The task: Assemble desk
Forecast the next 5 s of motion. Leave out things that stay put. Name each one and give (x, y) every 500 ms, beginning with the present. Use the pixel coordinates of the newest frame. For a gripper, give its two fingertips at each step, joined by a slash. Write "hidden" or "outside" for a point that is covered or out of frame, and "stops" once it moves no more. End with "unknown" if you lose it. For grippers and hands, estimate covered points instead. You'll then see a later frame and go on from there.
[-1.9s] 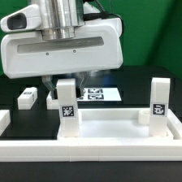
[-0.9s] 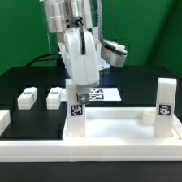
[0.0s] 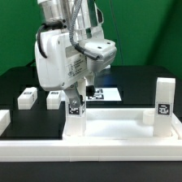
white desk top: (120, 128) (120, 128) (120, 128) (120, 128) (120, 128) (120, 128) (120, 128) (121, 128) (121, 128) (118, 126) (115, 122)
white desk leg: (76, 108) (76, 108) (76, 108) (76, 108) (76, 108) (76, 108) (76, 108) (76, 108) (76, 108) (89, 108) (105, 107)
white desk leg: (164, 107) (164, 107) (164, 107) (164, 107) (164, 107) (164, 107) (164, 108) (165, 108) (165, 107) (160, 102) (154, 95)
gripper: (88, 96)/(80, 103) (101, 77)/(92, 86) (106, 72)/(98, 80) (130, 72)/(130, 81) (123, 78)/(125, 86) (107, 102)/(109, 109) (110, 110)/(113, 119) (112, 113)/(113, 115) (112, 114)/(112, 115) (108, 113)/(109, 114) (92, 110)/(93, 111)

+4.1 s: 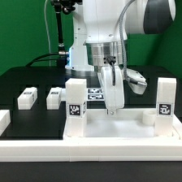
white desk top: (121, 128) (118, 125) (114, 122) (111, 119) (111, 117) (112, 115) (107, 115) (90, 114) (92, 116) (104, 120) (123, 128)
white desk leg: (76, 108) (92, 107) (108, 107) (123, 105) (136, 101) (148, 95) (150, 90) (132, 85) (130, 86) (138, 89) (154, 95)
white desk leg: (165, 107) (159, 101) (152, 94) (146, 88) (133, 84) (112, 81) (95, 82) (66, 84) (62, 86) (68, 89) (80, 96)
gripper: (112, 114)/(112, 115) (102, 112)/(103, 113) (91, 110)/(92, 111) (83, 109)/(85, 110) (81, 111)/(83, 111) (78, 114)/(80, 113) (87, 113)/(89, 113) (89, 112)/(90, 111) (91, 118)/(91, 117) (105, 123)/(105, 122) (127, 138)/(127, 137)

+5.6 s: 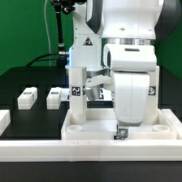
gripper: (122, 135)/(122, 134) (123, 140)/(120, 131) (123, 142)/(119, 129) (108, 101)/(110, 93) (92, 86)/(107, 82) (27, 70)/(58, 67) (18, 69)/(55, 69) outside/(21, 76) outside/(24, 79) (18, 84)/(40, 80) (23, 91)/(44, 88)

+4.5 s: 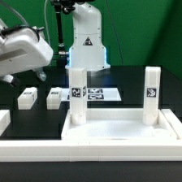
gripper: (18, 84)/(40, 80) (23, 91)/(44, 88) (28, 90)/(49, 87) (29, 94)/(50, 91) (35, 95)/(56, 93) (35, 98)/(56, 96) (38, 97)/(59, 96) (40, 96)/(61, 95) (44, 96)/(57, 95) (50, 95)/(50, 95) (51, 94)/(54, 94)

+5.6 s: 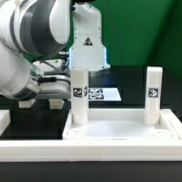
white desk leg: (57, 98) (57, 98) (60, 98) (59, 97) (60, 64) (81, 37) (100, 40) (114, 47) (126, 55) (158, 58) (153, 71)
gripper: (45, 98)/(64, 97) (45, 101)/(66, 100) (50, 101)/(60, 100) (50, 100)/(59, 100) (41, 67)/(51, 66) (80, 32)/(92, 31) (90, 38)/(103, 36) (108, 33)/(123, 33) (122, 36)/(139, 35) (150, 37)/(169, 34) (147, 47)/(165, 46)

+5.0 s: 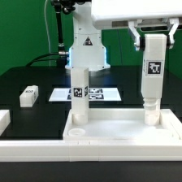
white desk leg: (153, 71) (160, 84) (166, 96) (169, 100) (169, 105) stops
gripper: (147, 47)/(165, 46) (150, 53)/(168, 52) (160, 74)/(177, 73) (163, 78)/(180, 77) (163, 84)/(179, 83) (159, 84)/(180, 84) (151, 84)/outside (149, 75)/outside (152, 76)/outside (149, 77)/outside (157, 80)/outside

